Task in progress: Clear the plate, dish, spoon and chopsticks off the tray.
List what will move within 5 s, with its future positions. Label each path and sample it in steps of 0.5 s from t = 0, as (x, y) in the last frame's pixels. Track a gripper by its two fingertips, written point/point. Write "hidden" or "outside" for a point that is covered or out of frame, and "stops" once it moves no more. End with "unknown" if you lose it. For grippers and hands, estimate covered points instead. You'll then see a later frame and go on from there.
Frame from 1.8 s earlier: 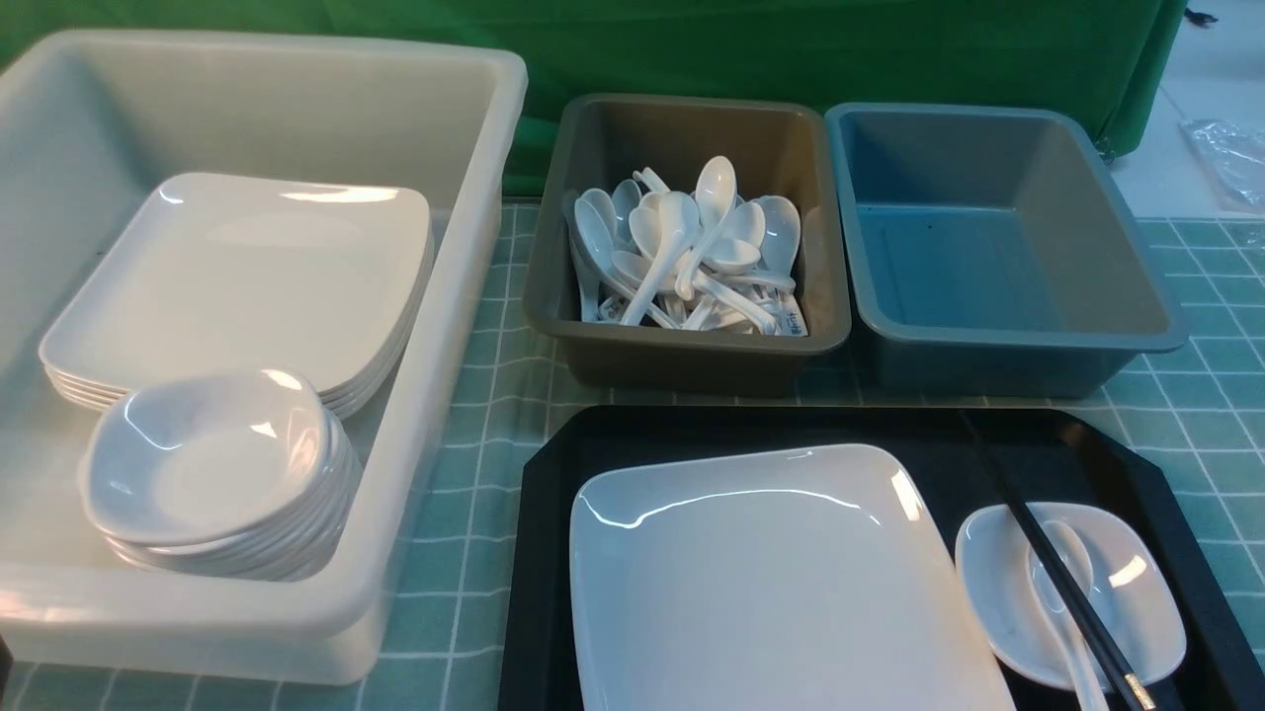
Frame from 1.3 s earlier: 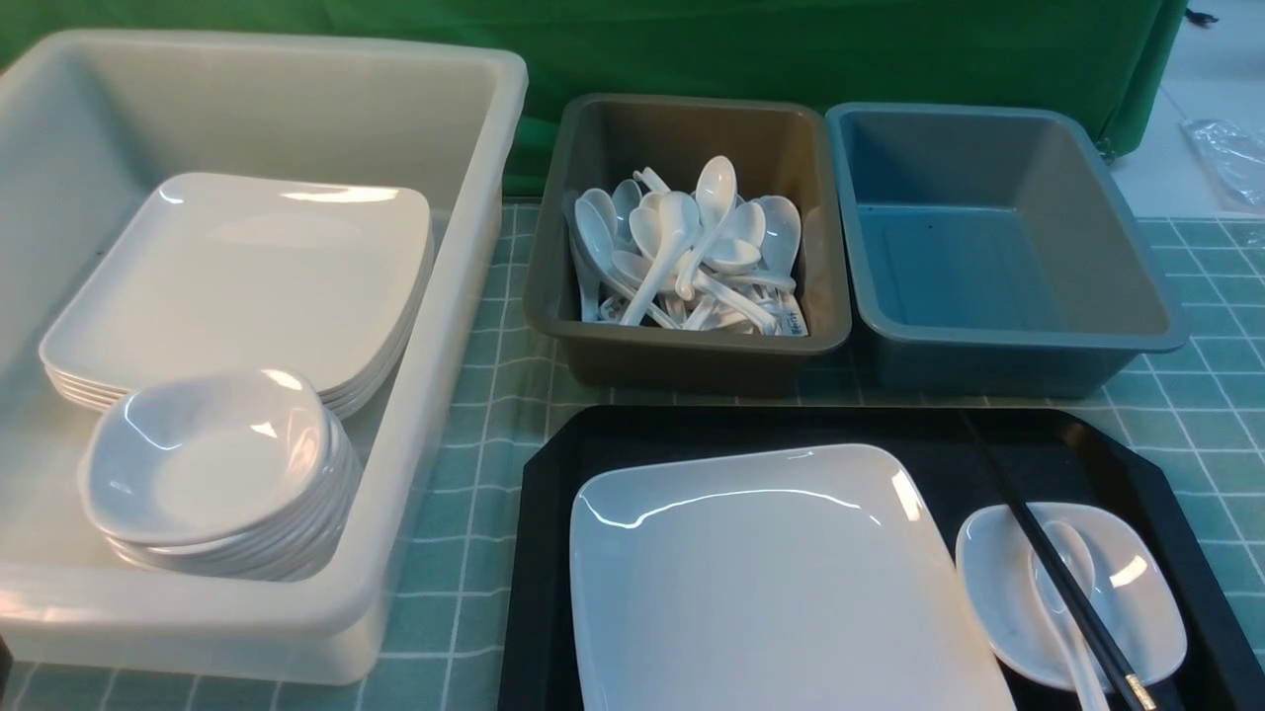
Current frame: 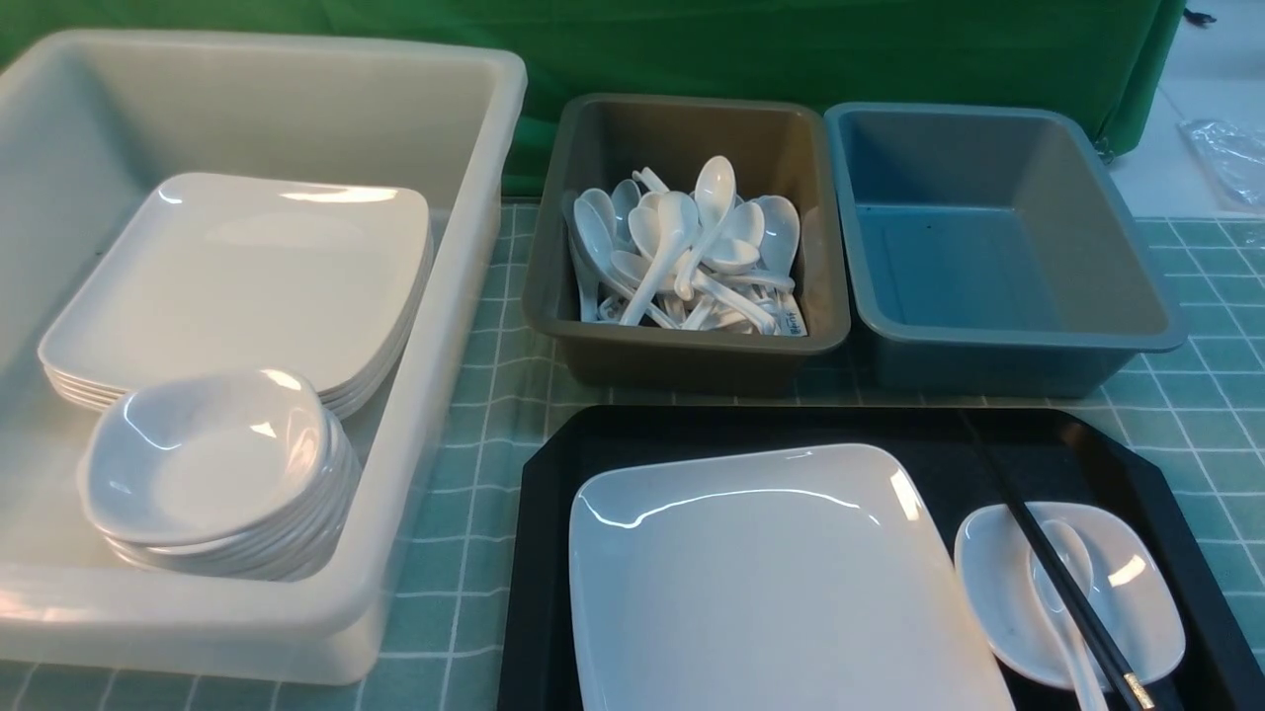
pair of black chopsticks: (1061, 567) (1061, 567) (1061, 567) (1061, 567) (1061, 567) (1061, 568) (1055, 571) (1036, 572) (1039, 570) (1051, 567) (1058, 530)
robot's left gripper: outside (249, 449)/(255, 452) (243, 379)/(249, 382) (321, 404)/(327, 407) (460, 487)/(465, 493) (479, 395)/(483, 402) (481, 398)/(484, 405) (481, 398)/(484, 405) (483, 402)/(487, 410) stops
robot's right gripper: outside outside outside (1096, 578)/(1149, 556) (1098, 585)/(1170, 569) (1027, 614)/(1090, 599) (1039, 606)/(1073, 598) (1035, 609)/(1078, 600) (1030, 577)/(1072, 568) (1041, 573)/(1063, 567) (1068, 556)/(1088, 547)

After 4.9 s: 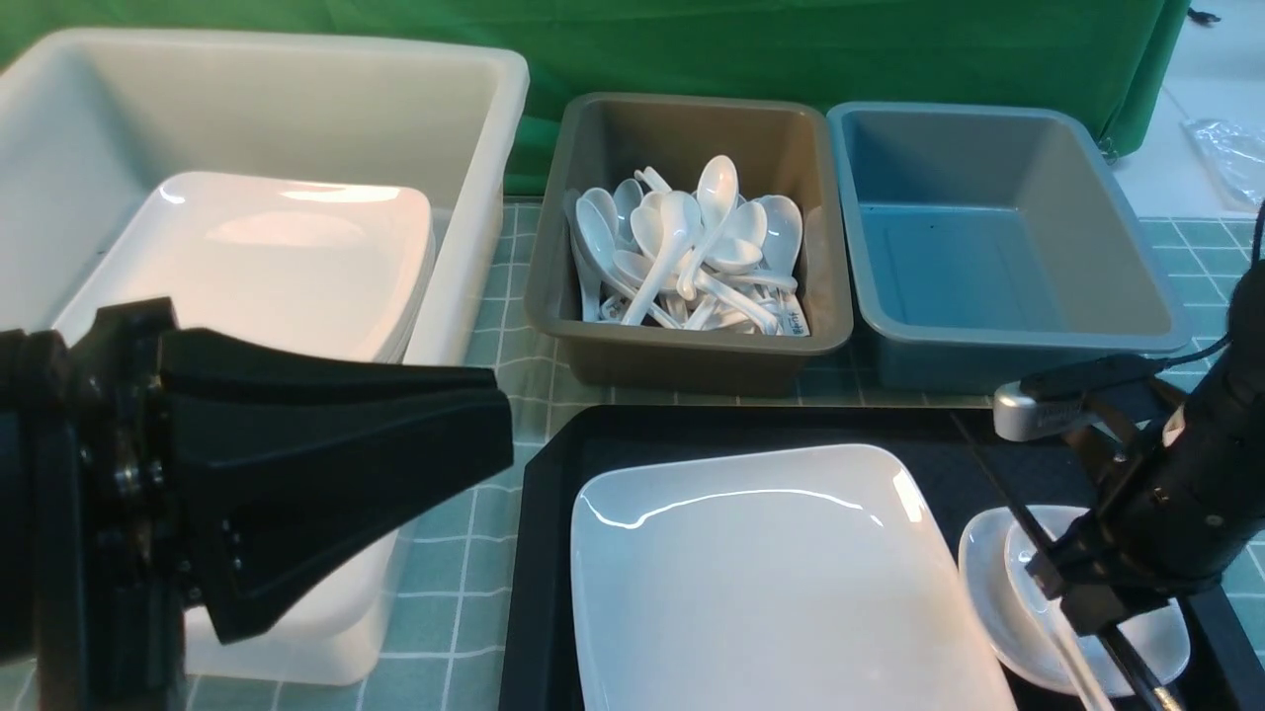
pair of black chopsticks: (1065, 565) (1029, 391) (992, 217) (960, 269) (976, 269) stops
white soup spoon: (1052, 604) (1052, 604) (1052, 604) (1052, 604) (1052, 604) (1006, 509) (931, 349) (856, 189) (762, 148) (729, 201) (729, 201)
robot's left gripper: (489, 417)/(492, 425) (444, 328)/(448, 335) (427, 376)/(432, 382) (443, 398)/(447, 404) (459, 422)/(463, 429) (471, 435)/(475, 443) (471, 437)/(475, 444) (461, 419)/(465, 427) (453, 407)/(458, 415) (454, 409)/(459, 416) (461, 419)/(465, 426)
robot's right gripper: (1060, 577)/(1079, 569) (1044, 117)/(1065, 117) (1000, 112)/(1035, 116) (1095, 96)/(1135, 94) (1074, 576)/(1131, 564) (1019, 578)/(1072, 571) (1028, 594)/(1067, 586) (874, 181)/(898, 180) (744, 117)/(811, 111) (1092, 459)/(1123, 425) (1050, 671)/(1079, 591)

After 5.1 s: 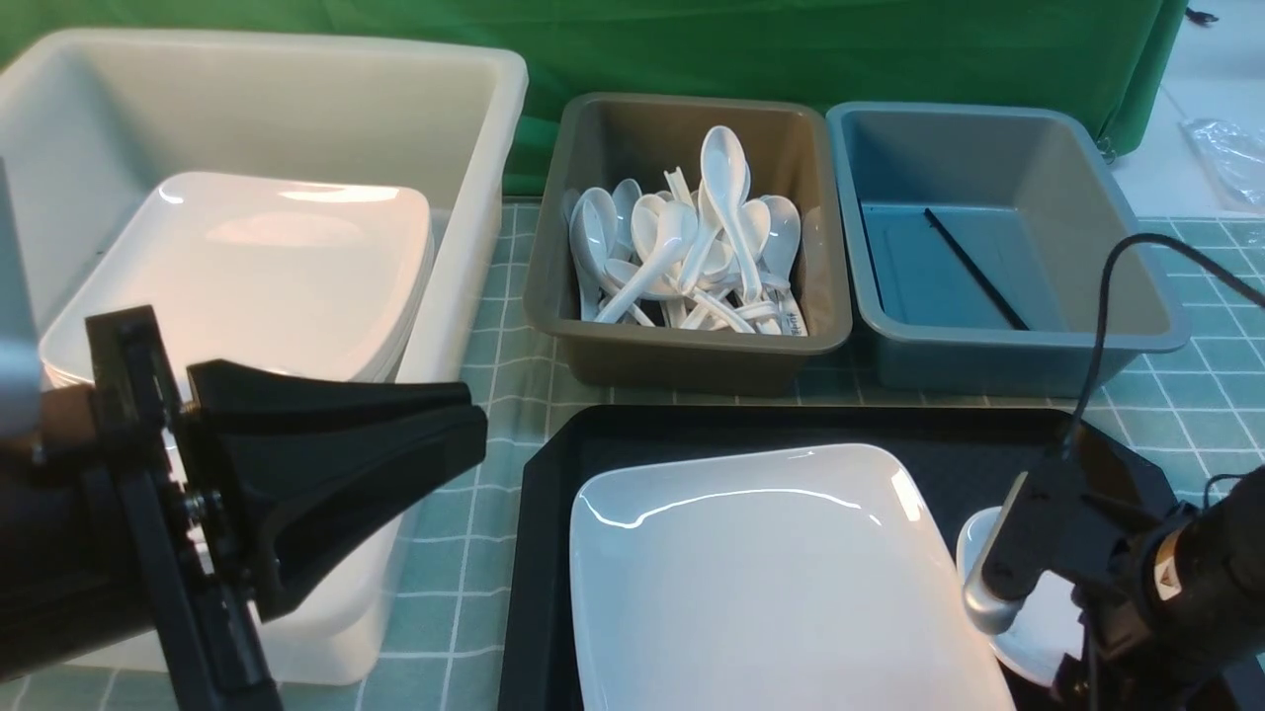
small white dish: (1073, 598) (1085, 585) (660, 349) (342, 256) (231, 375) (208, 446) stops
robot's left gripper: (462, 422)/(467, 429) (464, 423)/(468, 431) (327, 293)/(333, 298) outside outside outside outside outside outside outside outside
robot's right gripper: (1038, 666)/(1066, 588) (1016, 639)/(1025, 603) (838, 326)/(844, 315) (259, 357)/(262, 343) (134, 392)/(137, 379) (129, 440)/(131, 428) (185, 499)/(204, 402) (395, 205)/(411, 155) (986, 306)/(990, 301) outside outside

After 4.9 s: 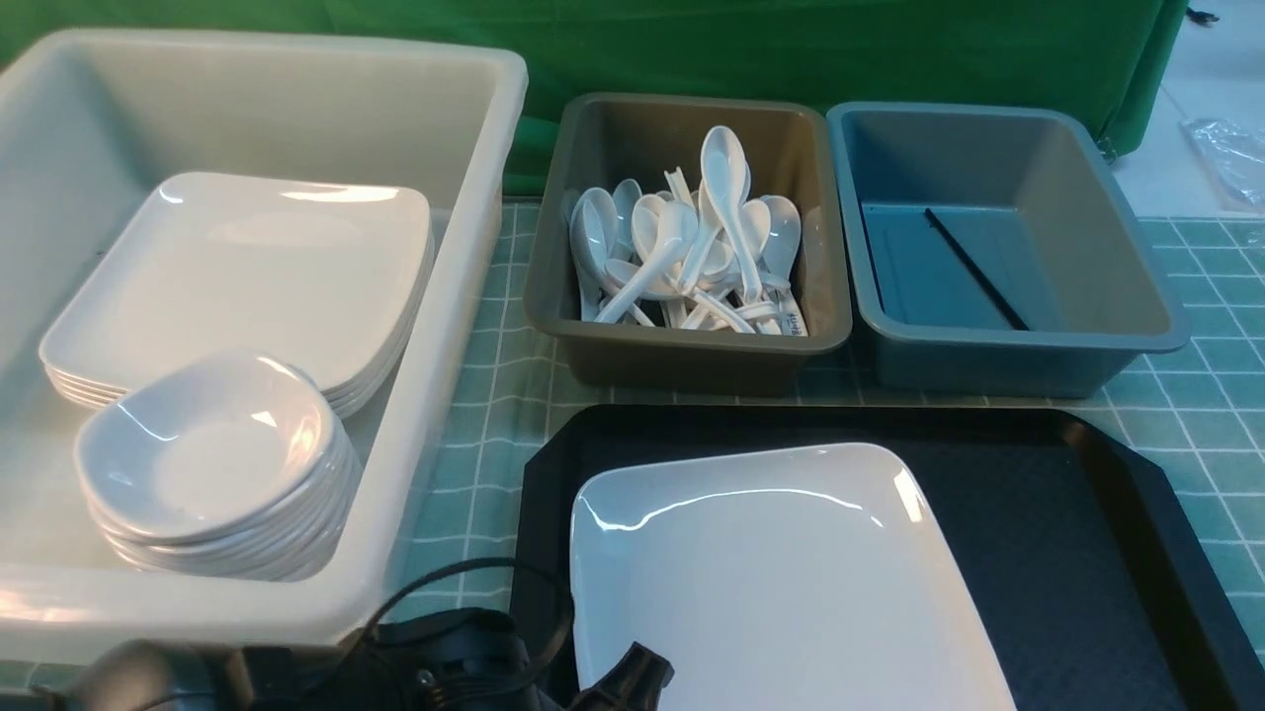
large white square plate: (777, 600) (799, 593) (815, 590) (815, 593) (816, 596) (817, 598) (818, 596) (820, 595) (829, 582) (819, 596) (788, 429)
black serving tray: (874, 581) (895, 574) (910, 569) stops
robot's left gripper: outside outside outside outside outside outside (640, 674)/outside outside outside outside (757, 643)/(756, 651)
robot's right gripper: outside outside outside outside outside outside outside (1262, 492)/outside (1262, 492)/outside outside outside

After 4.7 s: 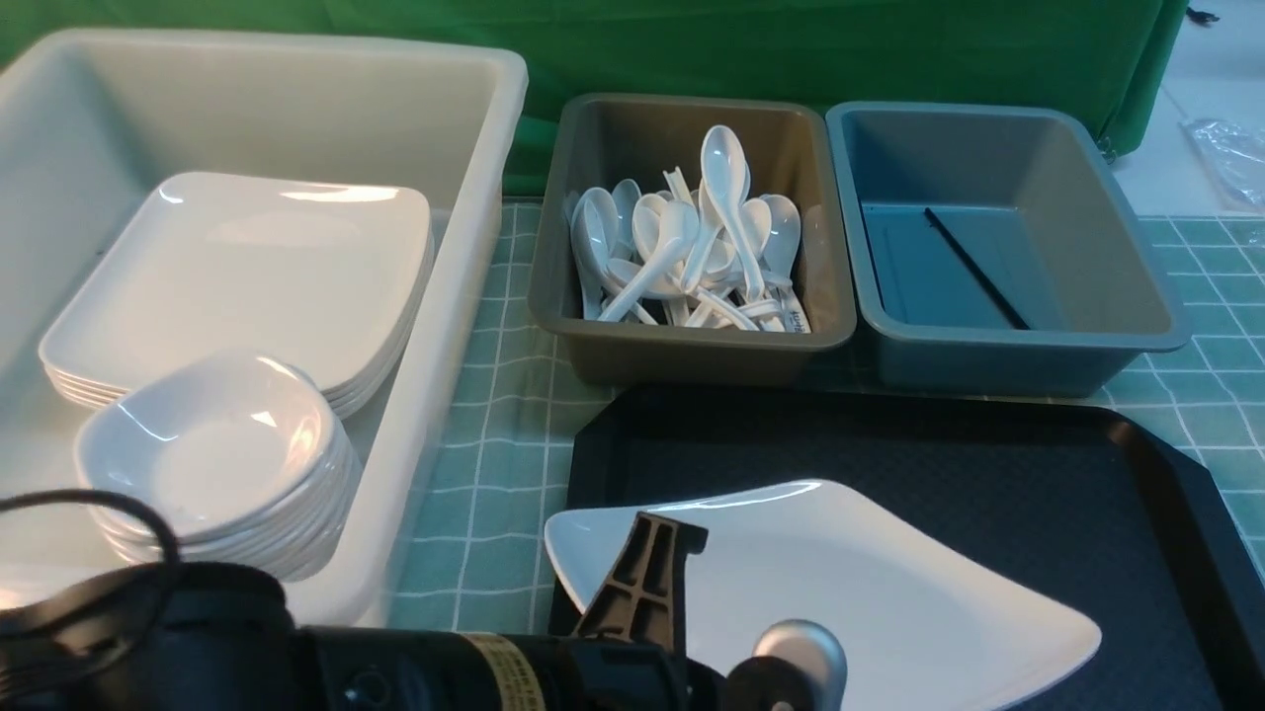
large white square plate: (810, 612) (769, 270) (521, 224) (221, 253) (226, 262) (231, 271) stops
robot's left gripper: (745, 708)/outside (720, 380)/(721, 389) (232, 180)/(234, 187) (251, 281)/(252, 286) (267, 277)/(279, 323) (270, 226)/(328, 316) (66, 139)/(69, 141) (80, 448)/(83, 450) (159, 551)/(161, 552) (153, 557)/(156, 559) (154, 560)/(158, 562)
robot's right gripper: outside outside outside (1156, 314)/(1160, 310) (1136, 356)/(1139, 352) (1111, 396)/(1114, 392) (1110, 424)/(1114, 419) (1105, 443)/(1115, 432) (1228, 382)/(1238, 377) outside outside

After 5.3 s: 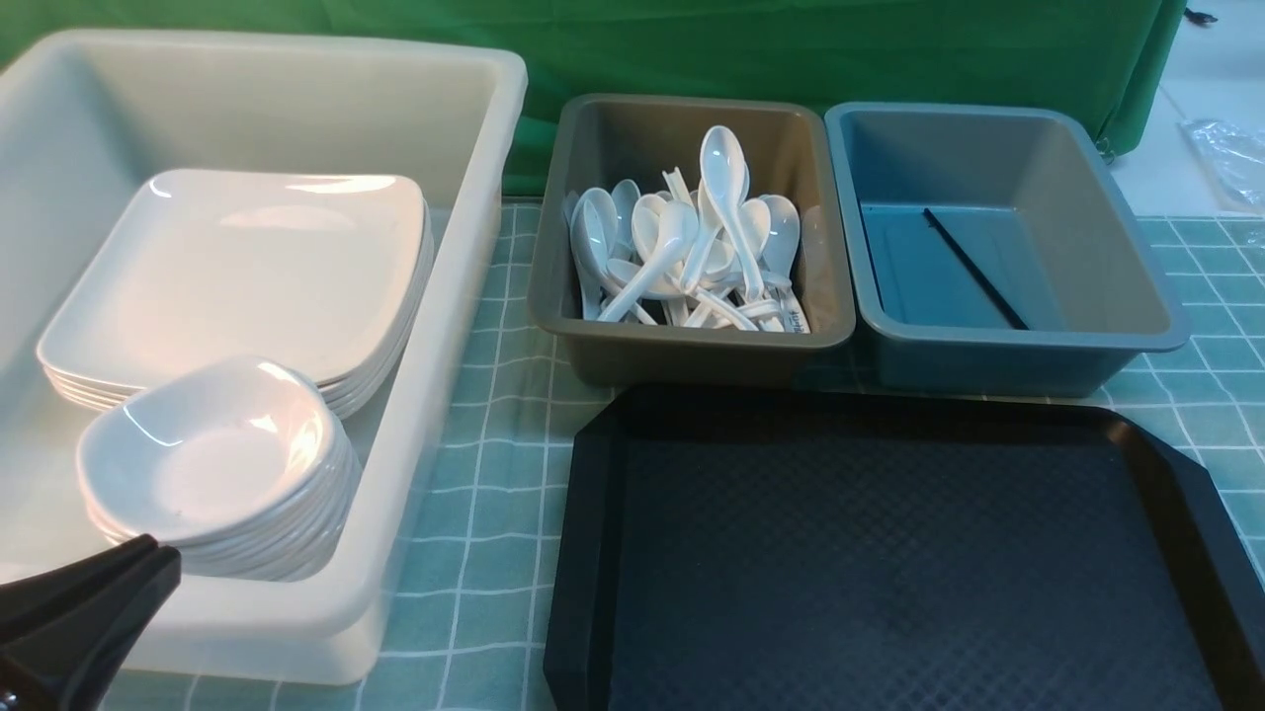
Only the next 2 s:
robot's left gripper: (154, 560)/(158, 562) outside (7, 653)/(11, 653) stops

